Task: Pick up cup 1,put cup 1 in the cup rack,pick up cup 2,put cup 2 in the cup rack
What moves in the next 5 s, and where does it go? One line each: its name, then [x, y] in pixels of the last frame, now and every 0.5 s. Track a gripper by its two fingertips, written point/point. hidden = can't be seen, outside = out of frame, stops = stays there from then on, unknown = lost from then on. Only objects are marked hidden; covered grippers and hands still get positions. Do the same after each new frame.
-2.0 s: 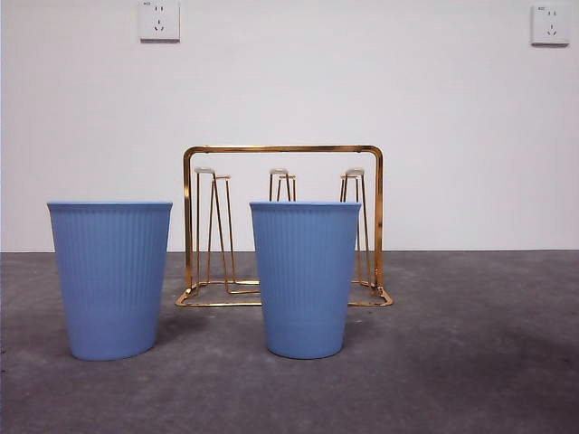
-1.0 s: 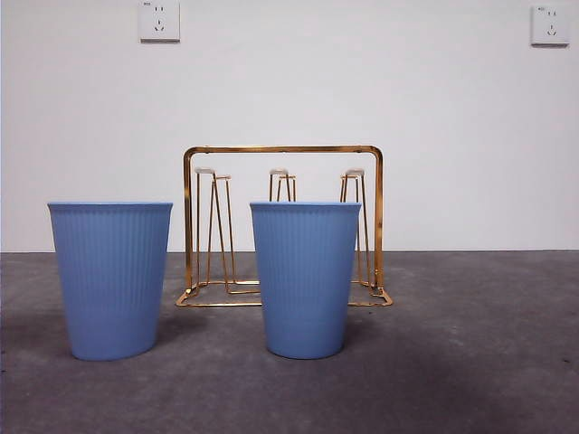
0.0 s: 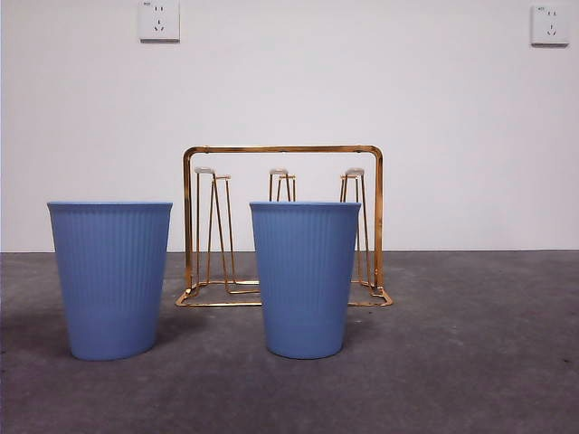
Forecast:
blue ribbed cup: [305, 276] [305, 276] [305, 276] [305, 276] [306, 275] [317, 265] [324, 176] [312, 7] hidden hidden hidden
right black gripper: outside outside [388, 35]/[472, 103] [322, 170]/[408, 200] [339, 238]/[377, 249] [358, 251]/[367, 255] [371, 211]/[379, 214] outside outside outside outside

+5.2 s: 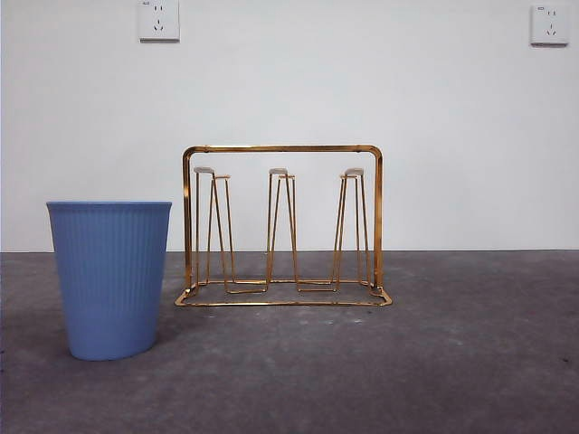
blue ribbed cup: hidden hidden hidden hidden hidden hidden [353, 23] [369, 67] [357, 99] [354, 135] [358, 177]
left black gripper: outside outside outside outside outside outside outside [345, 61]/[403, 45] [335, 93]/[390, 86] [333, 129]/[387, 123] [336, 169]/[391, 166]

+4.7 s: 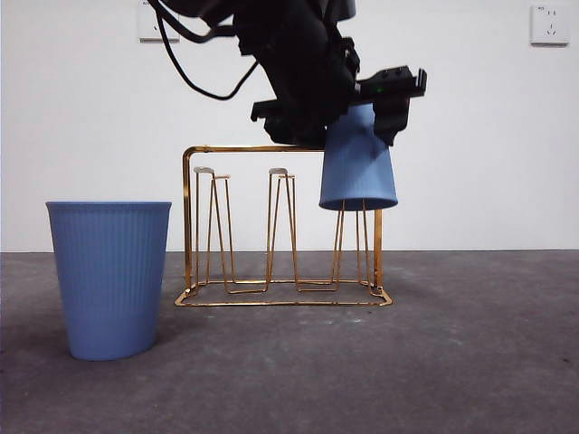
blue ribbed cup: [357, 157] [358, 190] [356, 212] [356, 219] [361, 222] [354, 220] [349, 218] stops
blue ribbed cup: [110, 277] [110, 277] [110, 277] [110, 277] [110, 277] [110, 277] [110, 277] [110, 277] [110, 260] [131, 118] hidden
left black gripper: [336, 150]/[391, 146] [336, 181]/[391, 179] [332, 205]/[388, 202] [331, 212]/[387, 209] [326, 229]/[394, 226] [321, 246]/[397, 238] [318, 259]/[399, 247] outside outside outside outside
right black gripper: outside outside outside outside outside outside outside outside [173, 193]/[191, 207] [175, 127]/[183, 131] outside

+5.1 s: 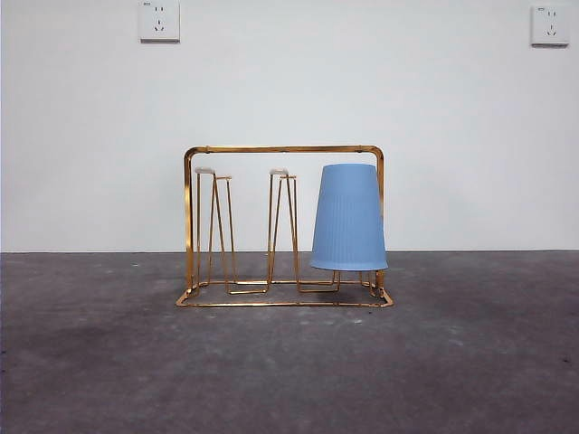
blue ribbed cup: hidden hidden hidden hidden hidden hidden hidden hidden [175, 20] [184, 63] [197, 116]
left black gripper: outside outside outside outside outside outside outside outside [147, 11]/[213, 0] [160, 62]/[224, 55] [176, 117]/[237, 114]

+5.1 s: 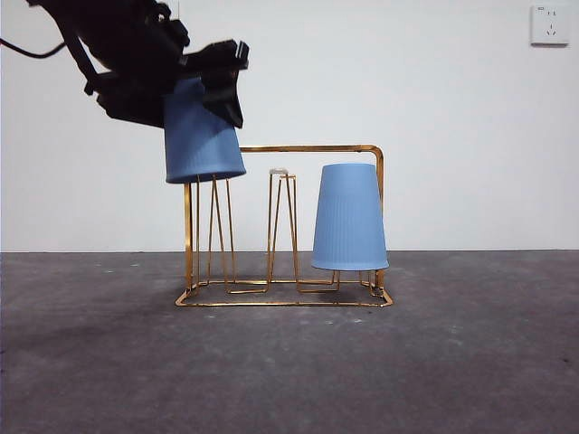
blue ribbed cup: [201, 129] [200, 179] [198, 208] [195, 219] stops
left black gripper: [180, 130]/[241, 128] [179, 176]/[240, 178] [177, 204]/[239, 208] [168, 230]/[233, 236] [131, 257]/[208, 257] [86, 193]/[168, 178] outside outside outside outside outside

